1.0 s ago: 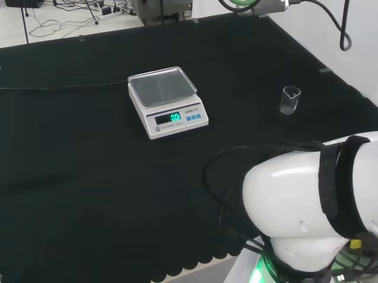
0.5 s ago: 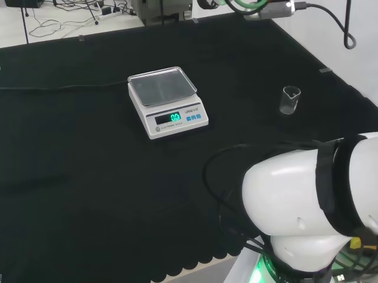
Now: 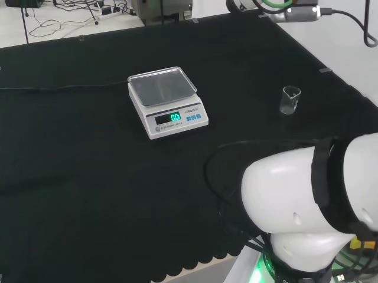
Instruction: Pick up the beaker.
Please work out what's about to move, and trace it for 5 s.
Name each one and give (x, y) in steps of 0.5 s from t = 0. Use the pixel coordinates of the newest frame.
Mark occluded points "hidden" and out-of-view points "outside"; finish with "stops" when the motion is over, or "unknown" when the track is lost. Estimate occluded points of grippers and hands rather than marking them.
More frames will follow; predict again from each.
robot's hand: outside (269, 3) (284, 20) (285, 35) (294, 41) (287, 36) (284, 51) (282, 61) (278, 69) (279, 85) (278, 92)

